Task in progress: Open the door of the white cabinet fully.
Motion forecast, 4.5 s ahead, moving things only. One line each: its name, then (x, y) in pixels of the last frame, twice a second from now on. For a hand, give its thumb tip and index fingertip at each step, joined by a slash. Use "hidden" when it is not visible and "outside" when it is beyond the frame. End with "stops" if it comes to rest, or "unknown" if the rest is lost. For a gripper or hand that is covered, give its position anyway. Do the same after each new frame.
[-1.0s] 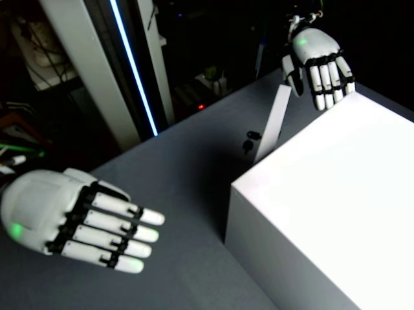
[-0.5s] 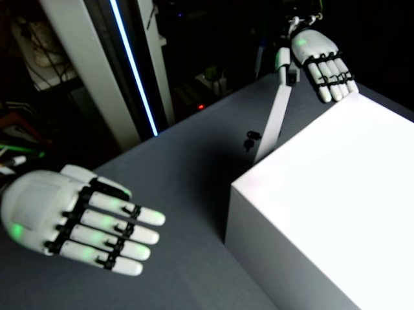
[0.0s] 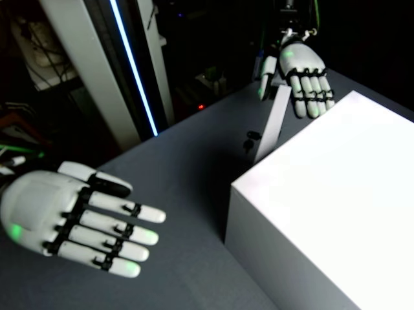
white cabinet door: (267, 145) (267, 145) (263, 144) (247, 145) (230, 150) (213, 157) (204, 162) (197, 166) (194, 169) (193, 169)
left robot hand: (131, 190)/(164, 217) (132, 192)/(164, 220) (132, 192)/(166, 219) (133, 193)/(165, 220) (132, 194)/(165, 221) (132, 194)/(166, 221) (133, 194)/(167, 220) (134, 194)/(168, 219) (134, 195)/(167, 222) (133, 196)/(166, 225)
right robot hand: (262, 99)/(301, 117) (256, 107)/(290, 127) (250, 108)/(282, 129) (244, 107)/(267, 134) (229, 113)/(242, 139) (211, 120)/(216, 144) (201, 123)/(203, 146) (193, 125)/(194, 147) (198, 124)/(201, 148) (206, 121)/(212, 148)

